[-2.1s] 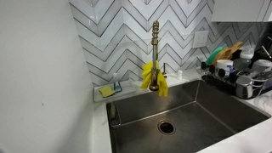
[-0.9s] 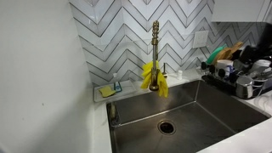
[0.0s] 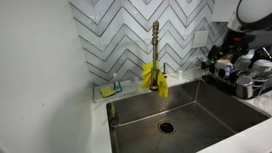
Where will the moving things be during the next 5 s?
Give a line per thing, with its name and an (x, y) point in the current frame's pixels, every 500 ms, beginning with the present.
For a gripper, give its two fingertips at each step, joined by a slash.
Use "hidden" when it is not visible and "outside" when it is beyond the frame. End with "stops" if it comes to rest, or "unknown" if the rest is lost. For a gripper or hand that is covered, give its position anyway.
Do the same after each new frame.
gripper: (231, 63)/(213, 66) (210, 70)/(195, 71) (193, 70)/(181, 71) (192, 70)/(180, 70) (186, 69)/(174, 69) (177, 67)/(166, 67) (174, 65)/(164, 66) (172, 65)/(162, 66) (172, 65)/(163, 67) stops

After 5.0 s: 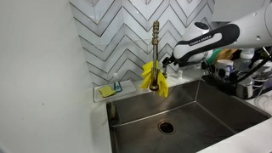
gripper: (174, 64)/(164, 67) (174, 65)/(164, 67) (179, 68)/(168, 69) (190, 71)/(178, 72) (215, 68)/(199, 68) (249, 68)/(232, 69) (251, 69)/(234, 70) outside/(263, 71) outside outside outside

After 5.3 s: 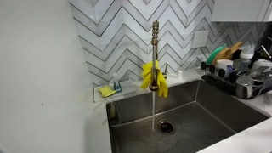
clear plastic container: (270, 102) (270, 102) (270, 100) (270, 96) (269, 88) (268, 78) (265, 74) (255, 78) (235, 97) (221, 101) (200, 106)
gripper: outside outside outside outside outside outside outside (270, 76)/(270, 76) (233, 93)/(232, 93) (225, 98)/(225, 98) (202, 101)/(201, 101)

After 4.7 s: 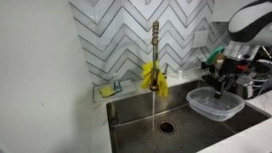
clear plastic container: (215, 104) (189, 108) (175, 102) (170, 102) (176, 97) (187, 90) (198, 83) (204, 74) (203, 59) (205, 53) (201, 67)
yellow rubber glove: (158, 81) (158, 81) (156, 79) (155, 77) (156, 84) (158, 95) (160, 106) (168, 117) (170, 120) stops
gripper: (218, 98)/(217, 98) (193, 103)/(193, 103) (181, 99)/(180, 99) (174, 99)/(174, 99) (183, 101)/(183, 101) (202, 91)/(201, 91) (202, 72)/(202, 73) (200, 59)/(200, 60) (198, 42)/(198, 43) (201, 34)/(201, 35) (204, 53)/(204, 54)

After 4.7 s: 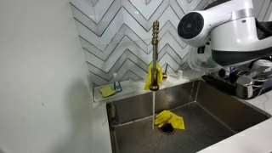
clear plastic container: (207, 57) (199, 73) (191, 89) (180, 97) (178, 97) (179, 97) (180, 97) (191, 88) (198, 74) (201, 61) (203, 54)
gripper: (203, 40)/(203, 41) (203, 59)/(202, 60) (194, 77)/(193, 77) (186, 87)/(186, 88) (185, 90)/(184, 90) (179, 93)/(179, 93) (184, 92)/(183, 92) (198, 78)/(198, 79) (200, 60)/(200, 61) (199, 46)/(199, 47) (199, 34)/(199, 35)

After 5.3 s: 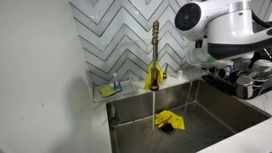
clear plastic container: (204, 52) (199, 71) (188, 88) (174, 97) (179, 97) (196, 89) (203, 76) (206, 62) (206, 56) (205, 58) (205, 59)
gripper: (201, 35)/(201, 36) (200, 55)/(200, 56) (192, 77)/(192, 78) (182, 89)/(181, 90) (186, 90)/(185, 90) (203, 79)/(202, 80) (205, 62)/(204, 63) (203, 45)/(203, 46) (205, 39)/(205, 40) (205, 40)/(205, 40) (205, 42)/(205, 43)

